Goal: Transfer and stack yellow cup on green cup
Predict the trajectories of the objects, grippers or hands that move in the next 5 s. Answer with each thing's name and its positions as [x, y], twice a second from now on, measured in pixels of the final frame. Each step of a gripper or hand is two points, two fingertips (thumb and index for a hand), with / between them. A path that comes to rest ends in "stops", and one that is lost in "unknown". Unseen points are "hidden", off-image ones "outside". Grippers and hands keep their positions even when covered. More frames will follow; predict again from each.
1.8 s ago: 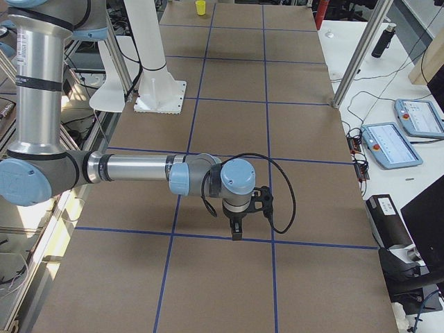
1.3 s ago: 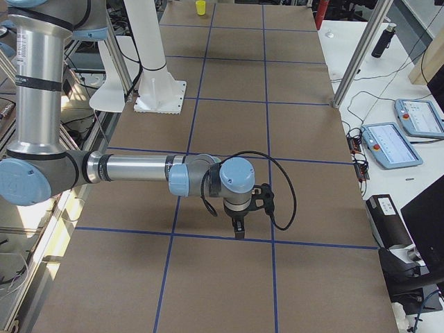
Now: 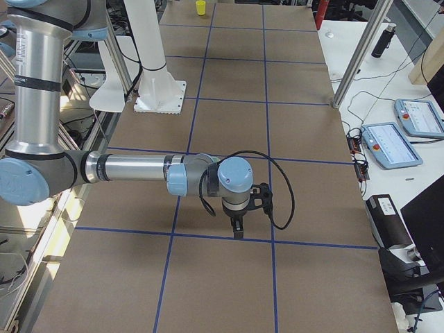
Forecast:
human hand: outside [433, 15]/[425, 9] [430, 12]/[423, 10] [425, 8]/[420, 11] [423, 7]/[418, 12] [422, 7]/[416, 12] [421, 6]/[415, 12] [420, 5]/[415, 12] [420, 5]/[415, 11] [423, 4]/[419, 10] [426, 4]/[422, 8]
robot's left gripper: outside outside outside [203, 1]/[214, 4] [202, 4]/[213, 5] [200, 9]/[210, 10] [199, 9]/[209, 10] [198, 6]/[208, 7] [197, 5]/[207, 5] [196, 4]/[206, 4] [197, 1]/[204, 2]

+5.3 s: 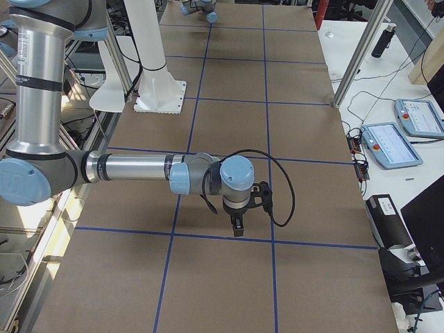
yellow cup: hidden hidden hidden hidden hidden [277, 26] [260, 47] hidden hidden hidden hidden
robot's left gripper: outside outside outside outside outside [281, 27]/[279, 31] [261, 53]/[256, 55] [246, 72]/[238, 73] [241, 79]/[232, 79] stops
robot's right gripper: [233, 205]/[237, 230] [236, 204]/[240, 228] [241, 200]/[246, 223] [248, 190]/[256, 211] [261, 167]/[270, 186] [271, 129]/[275, 146] [264, 98]/[265, 114] [252, 82]/[252, 98] [244, 71]/[244, 87] [241, 73]/[241, 88] [239, 77]/[239, 87]

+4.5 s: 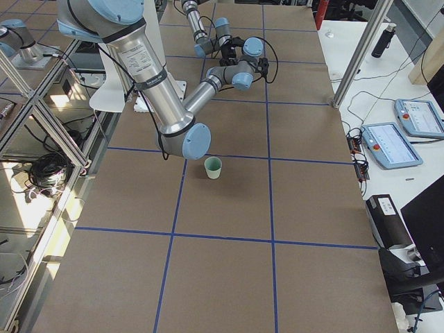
yellow cup: hidden hidden hidden hidden hidden [271, 96] [276, 106] [261, 131] [241, 145] [222, 153] [219, 155]
robot's left gripper: [239, 80]/[230, 79] [239, 80]/[230, 79] [239, 80]/[230, 79] [239, 80]/[230, 79] [241, 78]/[228, 77] [244, 76]/[234, 75] [263, 57]/[256, 59] [278, 35]/[274, 38] [282, 25]/[279, 30] [283, 19]/[281, 24] [283, 18]/[281, 23]
robot's right gripper: [241, 73]/[241, 88] [239, 77]/[239, 87] [237, 78]/[237, 85] [237, 81]/[237, 82] [237, 80]/[237, 81] [257, 92]/[257, 93] [279, 114]/[279, 115] [260, 139]/[260, 140] [233, 153]/[234, 153] [221, 157]/[221, 158] [220, 160]/[220, 161]

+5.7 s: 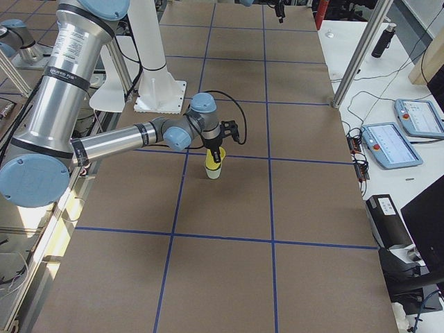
robot's left gripper: [283, 18]/[281, 23] [283, 17]/[281, 22] [283, 7]/[280, 12] outside outside outside outside outside stops
robot's right gripper: [218, 161]/[218, 162] [218, 158]/[219, 163] [219, 157]/[223, 173] [231, 166]/[234, 183] [244, 187]/[249, 206] [244, 202]/[247, 225] [240, 209]/[242, 234] [237, 217]/[239, 242] [237, 222]/[239, 247] [239, 220]/[241, 245] [240, 219]/[242, 244]

